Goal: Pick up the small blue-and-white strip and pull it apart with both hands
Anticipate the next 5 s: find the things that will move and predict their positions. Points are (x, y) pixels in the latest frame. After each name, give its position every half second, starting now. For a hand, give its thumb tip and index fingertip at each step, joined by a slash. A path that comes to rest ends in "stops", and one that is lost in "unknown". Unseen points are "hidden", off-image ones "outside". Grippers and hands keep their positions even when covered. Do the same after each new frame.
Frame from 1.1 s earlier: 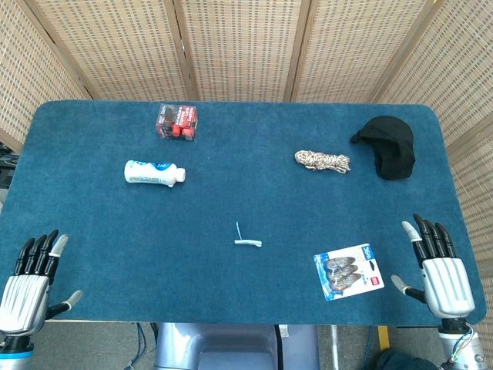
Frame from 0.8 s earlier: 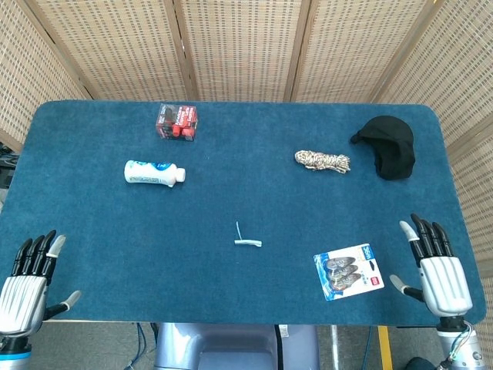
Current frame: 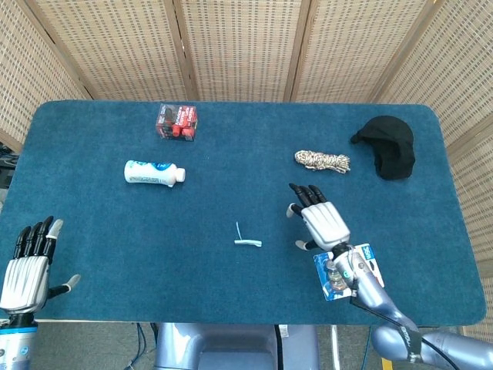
thick blue-and-white strip: (248, 243) (248, 243) (248, 243) (248, 243) (249, 242) (247, 243) (243, 239) (237, 229) stops
thin light-blue paper strip: (239, 230) (239, 230) (239, 230) (239, 230) (239, 231) (237, 233) (232, 231) (225, 220) stops
left robot hand: (79, 276)/(61, 220) (81, 274)/(64, 219) (81, 274)/(64, 219) (80, 274)/(62, 219) (80, 274)/(62, 219) (80, 274)/(62, 219) (90, 259)/(78, 207) (113, 219)/(117, 177) (179, 212)/(191, 185) (210, 217)/(224, 196) (218, 216)/(229, 200)
right robot hand: (297, 243)/(289, 215) (255, 251)/(249, 231) (256, 248)/(251, 234) (255, 246)/(252, 234) (257, 246)/(255, 237) (256, 246)/(254, 238) (253, 240)/(251, 233) (249, 228)/(246, 222) stops

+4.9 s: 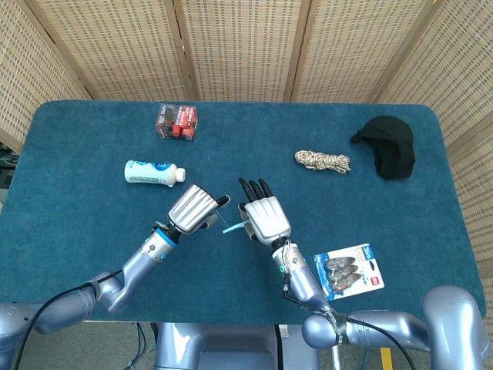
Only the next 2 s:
thick blue-and-white strip: (236, 227) (235, 226) (240, 224) (250, 221) (251, 221)
thin light-blue paper strip: (223, 219) (224, 218) (228, 218) (174, 212) (144, 212)
left robot hand: (216, 217)/(229, 199) (222, 214)/(230, 204) (223, 214)/(230, 207) (168, 209)/(172, 203) (130, 212)/(134, 181)
right robot hand: (247, 225)/(245, 219) (247, 225)/(245, 219) (250, 223)/(248, 217) (261, 221)/(259, 214) (273, 222)/(266, 189)

